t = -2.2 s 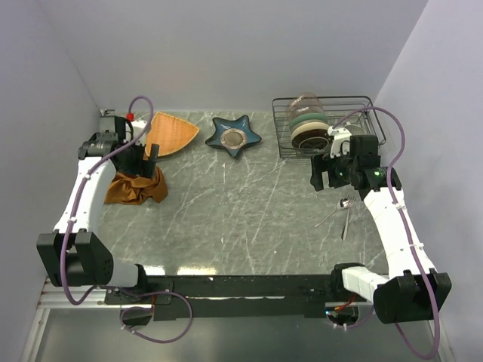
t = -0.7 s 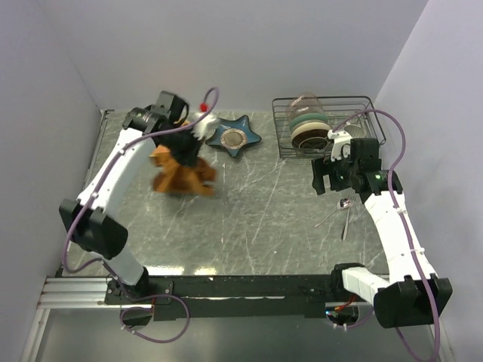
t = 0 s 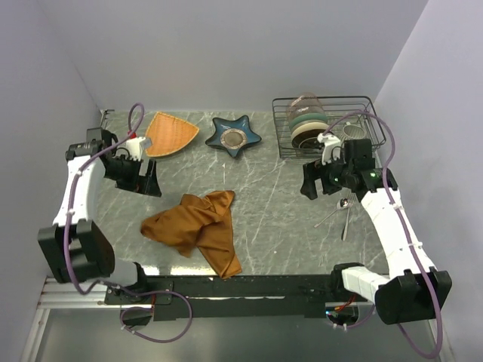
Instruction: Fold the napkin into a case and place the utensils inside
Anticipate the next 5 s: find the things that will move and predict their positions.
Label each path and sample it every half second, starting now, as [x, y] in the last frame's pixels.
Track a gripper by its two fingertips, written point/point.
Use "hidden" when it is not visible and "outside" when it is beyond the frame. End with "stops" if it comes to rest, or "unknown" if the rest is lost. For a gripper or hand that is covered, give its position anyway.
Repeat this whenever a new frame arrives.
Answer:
orange-brown cloth napkin: [198, 228] [195, 228] [198, 230] [211, 223] [208, 217] [211, 204] [216, 189] [221, 197] [220, 218] [223, 229] [226, 229]
robot's left gripper: [142, 190]/[161, 194] [170, 219]/[179, 238] [181, 231]/[181, 231] [200, 194]/[200, 194] [193, 173]/[193, 173] [187, 163]/[187, 163] [167, 148]/[167, 148] [161, 168]/[161, 168] [151, 188]/[151, 188] [173, 147]/[174, 147] [142, 154]/[159, 158]
robot's right gripper: [301, 191]/[322, 182] [283, 209]/[300, 198] [282, 204]/[300, 194] [259, 201]/[269, 176] [235, 226]/[240, 200] [219, 215]/[228, 193] [241, 172]/[241, 172] [268, 180]/[268, 180] [287, 181]/[287, 181] [271, 156]/[276, 149] [283, 174]/[299, 159]

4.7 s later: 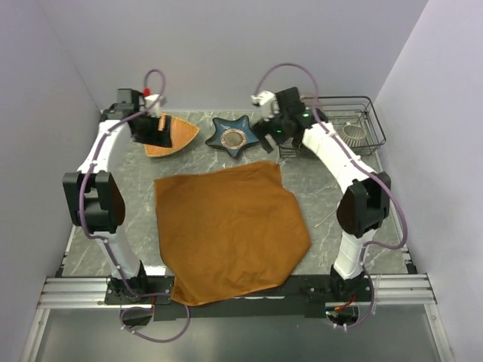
orange-brown cloth napkin: [226, 229] [226, 228] [227, 228] [218, 219] [219, 218] [213, 215] [206, 211] stops
robot's left gripper: [153, 142]/[172, 145] [152, 190]/[164, 195] [161, 211]/[163, 212] [156, 186]/[161, 188] [155, 184]/[167, 192] [155, 188]/[167, 197] stops
robot's right gripper: [264, 146]/[281, 131] [286, 203]/[295, 192] [284, 220]/[288, 216] [270, 195]/[275, 190] [293, 235]/[300, 219] [297, 242]/[297, 238] [252, 204]/[255, 193] [255, 209]/[261, 203] [241, 207]/[247, 203] [241, 211]/[244, 209] [241, 214]/[246, 212]

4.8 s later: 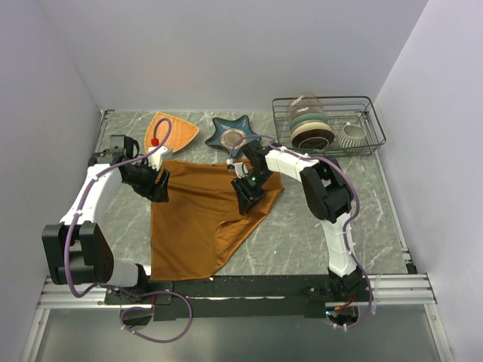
orange-brown cloth napkin: [206, 211] [206, 211] [207, 211] [213, 214] [226, 220] stops
robot's left gripper: [156, 192]/[168, 200] [155, 192]/[167, 200] [155, 193]/[167, 201] [154, 194]/[166, 203] [152, 197]/[163, 206] [152, 208]/[161, 216] [160, 225]/[165, 230] [170, 235]/[172, 238] [164, 246]/[165, 246] [179, 224]/[179, 225] [172, 236]/[172, 236]
robot's right gripper: [241, 214]/[245, 212] [242, 211]/[248, 208] [240, 208]/[243, 206] [265, 223]/[265, 223] [308, 252]/[308, 252] [294, 238]/[300, 232] [269, 185]/[272, 182] [266, 183]/[268, 181] [267, 187]/[270, 184] [267, 183]/[273, 179] [274, 187]/[280, 183]

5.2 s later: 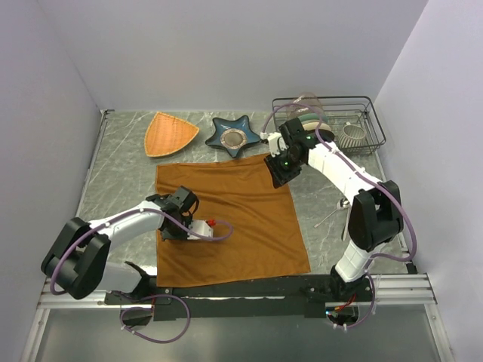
robot's left gripper: [171, 236]/[171, 236] [169, 237]/[168, 241] [158, 149]/[180, 167] [137, 148]/[151, 146] [144, 171]/[149, 171] [150, 168]/[156, 168] [152, 181]/[152, 181] [142, 181]/[147, 182] [150, 172]/[158, 173] [151, 175]/[151, 175] [148, 186]/[148, 186]
robot's right gripper: [275, 187]/[281, 183] [277, 186]/[284, 181] [267, 139]/[284, 127] [255, 160]/[268, 153] [259, 158]/[271, 151] [260, 159]/[273, 151] [259, 162]/[272, 154] [257, 163]/[269, 156] [257, 163]/[271, 155] [258, 162]/[272, 155] [256, 163]/[267, 157]

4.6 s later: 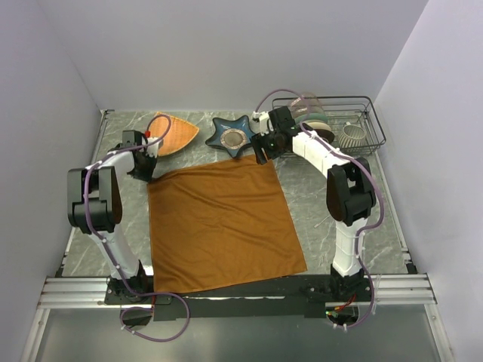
orange-brown cloth napkin: [222, 226] [222, 227] [221, 228] [221, 229] [221, 225] [220, 219] [220, 209] [221, 223] [221, 229] stops
robot's left gripper: [150, 181]/[150, 181] [146, 188]/[146, 188] [142, 193]/[142, 193] [141, 194]/[141, 194] [144, 182]/[144, 182] [151, 151]/[151, 151] [155, 142]/[155, 142] [151, 189]/[151, 189] [149, 224]/[149, 224] [150, 236]/[150, 236] [149, 243]/[149, 243]
robot's right gripper: [258, 162]/[272, 155] [254, 161]/[265, 155] [250, 154]/[260, 149] [251, 158]/[259, 155] [255, 156]/[255, 156] [266, 133]/[266, 133] [280, 143]/[280, 143] [282, 178]/[282, 178] [284, 212]/[284, 212] [284, 220]/[284, 220] [286, 228]/[286, 228]

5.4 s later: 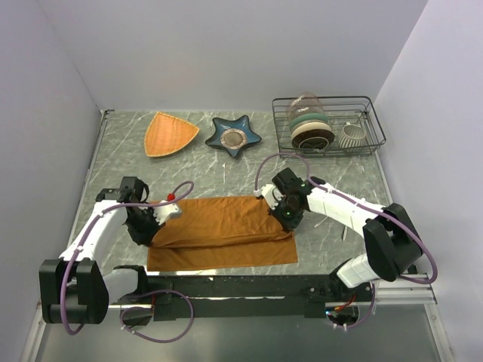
robot's left gripper: [150, 244]/[150, 244] [147, 229]/[151, 242] [156, 232]/[158, 240] [157, 243]/[158, 250] [157, 247]/[157, 247] [156, 249]/[156, 249] [156, 248]/[156, 248] [155, 251]/[155, 251] [155, 254]/[155, 254] [157, 255]/[157, 256] [158, 222]/[161, 233]
robot's right gripper: [286, 230]/[286, 230] [278, 236]/[284, 223] [272, 239]/[277, 231] [275, 244]/[279, 238] [279, 243]/[280, 241] [276, 239]/[282, 228] [279, 240]/[283, 233] [283, 240]/[283, 240] [286, 244]/[286, 244] [286, 247]/[287, 246] [278, 229]/[283, 221]

